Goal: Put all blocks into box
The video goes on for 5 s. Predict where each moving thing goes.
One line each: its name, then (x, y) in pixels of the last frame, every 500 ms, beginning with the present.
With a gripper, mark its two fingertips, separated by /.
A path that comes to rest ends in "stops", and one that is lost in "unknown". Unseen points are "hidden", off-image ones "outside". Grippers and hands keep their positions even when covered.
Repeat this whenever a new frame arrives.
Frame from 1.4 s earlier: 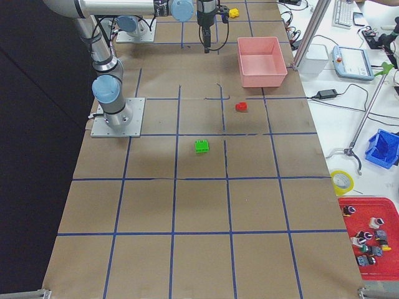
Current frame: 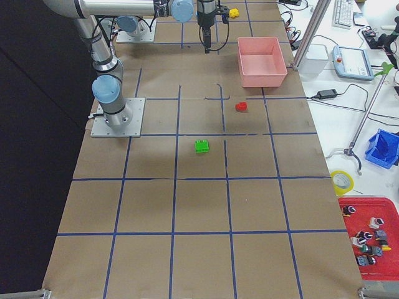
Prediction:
green block: (201, 146) (201, 146) (201, 146) (201, 146) (201, 146) (201, 146) (201, 146) (201, 146) (203, 146) (206, 145) (213, 134)
robot's left gripper: outside outside outside outside outside (204, 3)/(207, 8) (207, 8)/(210, 14) (209, 12)/(211, 18) (207, 13)/(209, 20) (205, 15)/(207, 21) (204, 16)/(205, 20)
robot's right gripper: (206, 43)/(207, 54) (208, 52)/(210, 63) (206, 78)/(209, 92) (202, 104)/(204, 119) (200, 119)/(201, 134) (201, 131)/(202, 145) (202, 137)/(204, 151) (201, 140)/(201, 155) (200, 141)/(201, 155) (201, 143)/(201, 153) (209, 136)/(210, 146)

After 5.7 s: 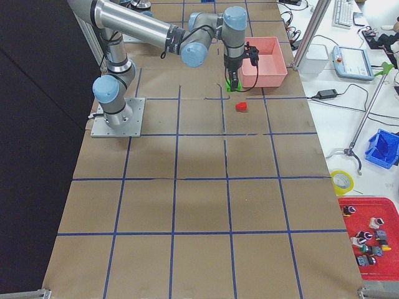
green block: (234, 86) (243, 51) (250, 42) (249, 48) (248, 55) (247, 59) hidden hidden hidden hidden hidden
red block: (241, 107) (241, 107) (241, 107) (241, 107) (241, 107) (241, 107) (241, 107) (241, 107) (241, 107) (241, 107) (246, 99)
robot's left gripper: (209, 0)/(210, 4) outside outside outside (248, 4)/(247, 8) (257, 21)/(257, 26) (259, 39)/(259, 45) (260, 42)/(260, 49) (262, 18)/(264, 26) outside outside
robot's right gripper: (231, 82)/(233, 91) (242, 49)/(242, 58) (250, 38)/(250, 47) (254, 31)/(255, 44) (255, 36)/(258, 49) (254, 60)/(258, 72) (251, 81)/(255, 92) (251, 92)/(255, 102) (243, 99)/(246, 109) (240, 104)/(242, 111) (243, 102)/(245, 107)

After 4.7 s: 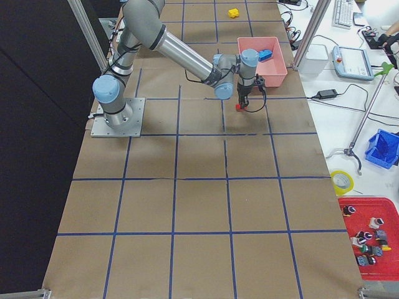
red block: (241, 107) (248, 95) (255, 83) (260, 76) (265, 70) (270, 70) stops
yellow block: (233, 13) (233, 13) (233, 13) (233, 13) (233, 13) hidden hidden (232, 12) (235, 11) (241, 6) (248, 1)
robot's left gripper: outside outside outside outside/(242, 5) (233, 10)/(240, 15) (232, 13)/(239, 18) (231, 14)/(238, 18) (232, 15)/(236, 19) (233, 10)/(238, 13) outside (247, 1)/(249, 5)
robot's right gripper: (241, 105)/(242, 110) (246, 98)/(248, 102) (258, 68)/(260, 73) (269, 44)/(271, 49) (268, 41)/(274, 51) (263, 40)/(271, 53) (248, 40)/(255, 53) (219, 31)/(224, 44) (206, 40)/(209, 52) (203, 40)/(206, 53) (197, 43)/(199, 55)

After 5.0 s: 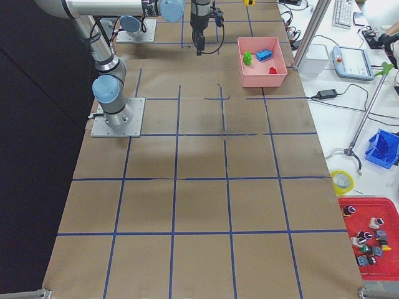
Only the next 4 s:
yellow block: (249, 1) (253, 17) (256, 34) (257, 47) (246, 49) stops
robot's left gripper: (248, 1)/(250, 6) (253, 21)/(254, 26) (259, 41)/(259, 46) (261, 44)/(262, 50) (261, 28)/(263, 36) (247, 3)/(248, 10) outside outside outside

